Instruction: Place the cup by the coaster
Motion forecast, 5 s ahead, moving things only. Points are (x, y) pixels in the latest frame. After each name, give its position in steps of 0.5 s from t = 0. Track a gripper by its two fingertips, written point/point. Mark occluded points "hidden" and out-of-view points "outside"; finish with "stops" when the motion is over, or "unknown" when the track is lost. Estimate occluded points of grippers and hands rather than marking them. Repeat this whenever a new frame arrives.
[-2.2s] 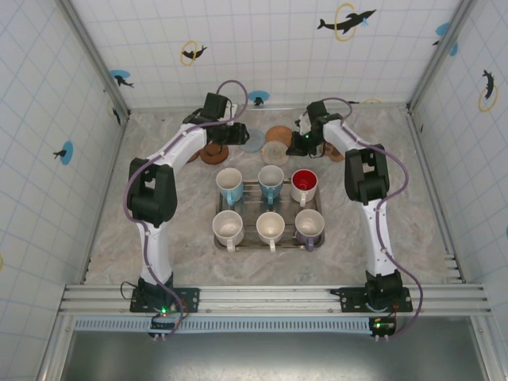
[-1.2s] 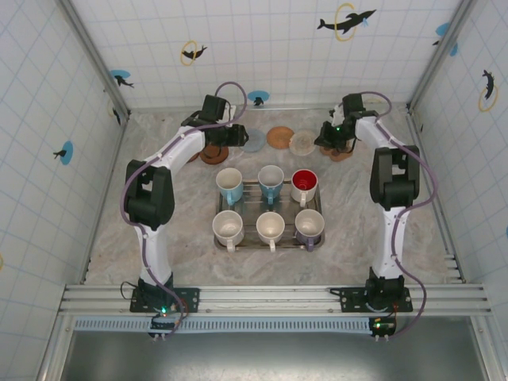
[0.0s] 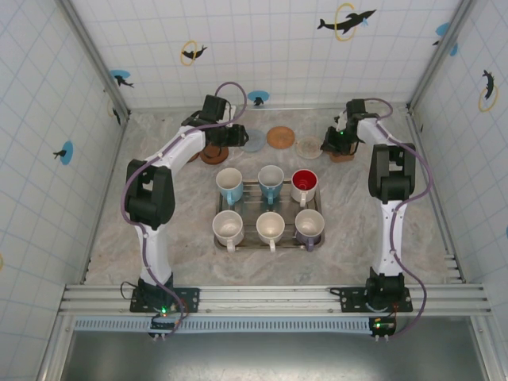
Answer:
orange round coaster: (280, 137) (280, 137) (280, 137) (280, 137) (280, 137) (280, 137) (280, 139) (280, 142) (280, 144) (280, 147) (281, 150)
blue-grey round coaster: (252, 141) (252, 141) (252, 141) (252, 141) (252, 141) (252, 141) (251, 141) (250, 142) (249, 143) (247, 146) (246, 150)
robot's left gripper: (234, 140)/(248, 139) (235, 140)/(249, 139) (235, 140)/(249, 139) (236, 133)/(250, 132) (244, 124)/(255, 124) (248, 136)/(256, 136) (249, 140)/(257, 140) (246, 141)/(255, 141) (244, 143)/(253, 144) (243, 148)/(253, 149) (243, 150)/(253, 151)
robot's right gripper: (322, 148)/(322, 148) (322, 144)/(324, 145) (319, 143)/(323, 145) (318, 139)/(324, 142) (298, 127)/(299, 127) (282, 134)/(283, 134) (280, 136)/(281, 136) (279, 138)/(281, 139) (279, 144)/(280, 145) (280, 150)/(282, 150) (280, 150)/(282, 151)

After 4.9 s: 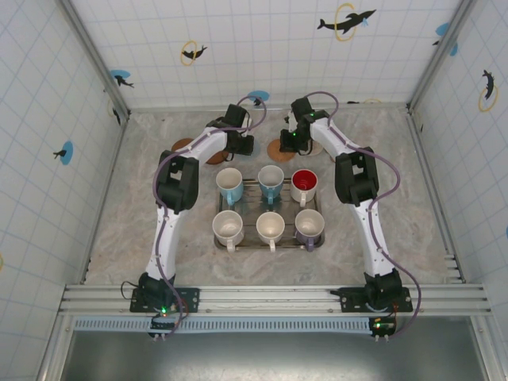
beige round coaster: (310, 144) (310, 144) (310, 144) (310, 144) (310, 144) (310, 144) (309, 145) (308, 148) (307, 153) stops
robot's left gripper: (243, 150)/(253, 151) (244, 150)/(254, 152) (245, 151)/(255, 153) (245, 153)/(255, 155) (245, 140)/(256, 141) (248, 119)/(259, 120) (246, 121)/(257, 121) (244, 122)/(256, 123) stops
robot's right gripper: (280, 150)/(282, 151) (278, 151)/(280, 152) (275, 152)/(277, 153) (277, 146)/(279, 146) (301, 139)/(304, 140) (307, 135)/(312, 137) (308, 146)/(313, 146) (305, 150)/(311, 151) (305, 153)/(311, 154) stops

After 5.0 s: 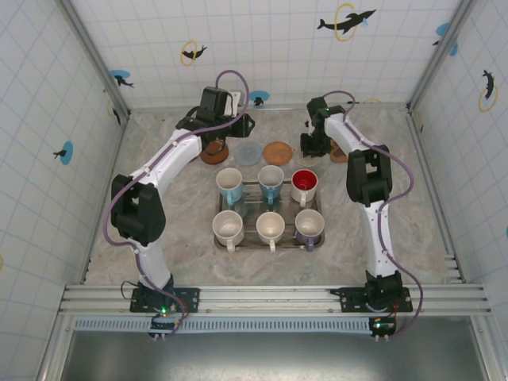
robot's right gripper: (304, 155)/(311, 156) (302, 138)/(310, 139) (341, 128)/(353, 132) (342, 127)/(352, 132) (340, 129)/(349, 135) (337, 130)/(347, 135) (334, 130)/(344, 135) (337, 129)/(347, 135) (344, 133)/(355, 138) (343, 139)/(354, 145) (341, 140)/(352, 145)

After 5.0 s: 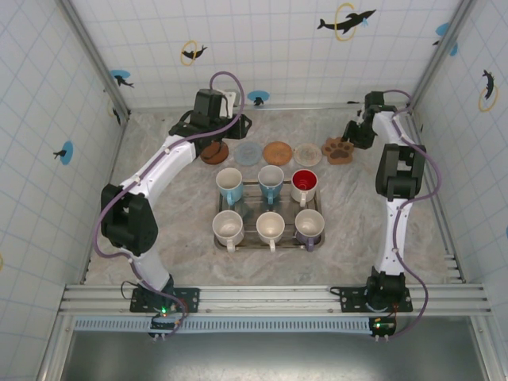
robot's left gripper: (239, 123)/(251, 124) (239, 124)/(251, 124) (234, 122)/(247, 123) (217, 114)/(233, 115) (202, 138)/(221, 138) (197, 146)/(217, 146) (193, 149)/(216, 150) stops
robot's right gripper: (341, 140)/(352, 145) (341, 140)/(352, 145) (344, 127)/(356, 133) (337, 126)/(350, 130) (315, 144)/(332, 145) (300, 167)/(319, 164) (295, 189)/(314, 187) (297, 196)/(315, 194) (298, 200)/(315, 199) (296, 201)/(311, 201) (300, 199)/(309, 199)

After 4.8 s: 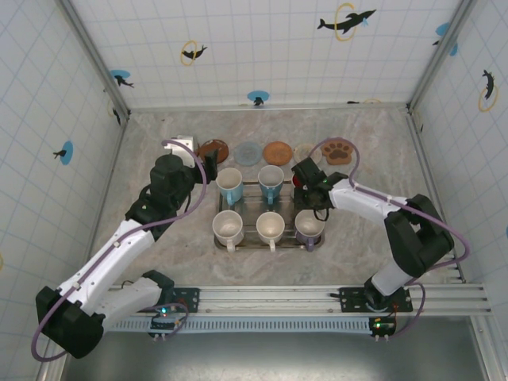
white mug with red interior: (304, 187) (305, 186) (305, 186) (306, 185) (309, 183) (320, 170) (334, 152) (342, 141) (342, 139) stops
robot's right gripper: (299, 201)/(310, 201) (301, 199)/(307, 199) (301, 199)/(306, 199) (302, 198)/(306, 198) (305, 196)/(309, 196) (314, 184)/(318, 184) (331, 160)/(336, 161) (338, 151)/(343, 152) (336, 142)/(340, 143) (337, 146)/(341, 146) (336, 146)/(340, 147)

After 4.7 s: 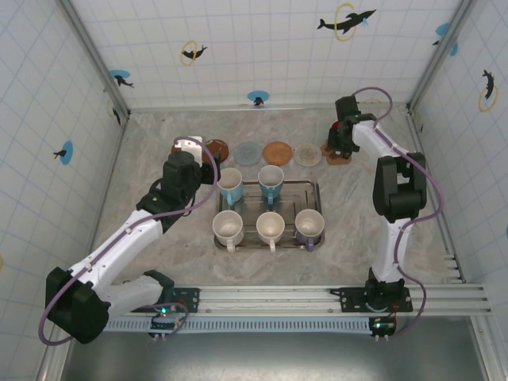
robot's left gripper: (196, 153)/(219, 155) (196, 153)/(219, 155) (197, 153)/(219, 155) (197, 153)/(219, 155) (197, 153)/(219, 155) (199, 153)/(221, 155) (198, 155)/(220, 156) (202, 172)/(222, 174) (210, 186)/(229, 189) (215, 193)/(233, 196) (220, 195)/(234, 197)
robot's right gripper: (337, 146)/(341, 146) (336, 149)/(340, 150) (335, 150)/(339, 150) (335, 150)/(340, 151) (332, 151)/(346, 153) (334, 142)/(352, 147) (319, 131)/(337, 138) (315, 141)/(331, 147) stops

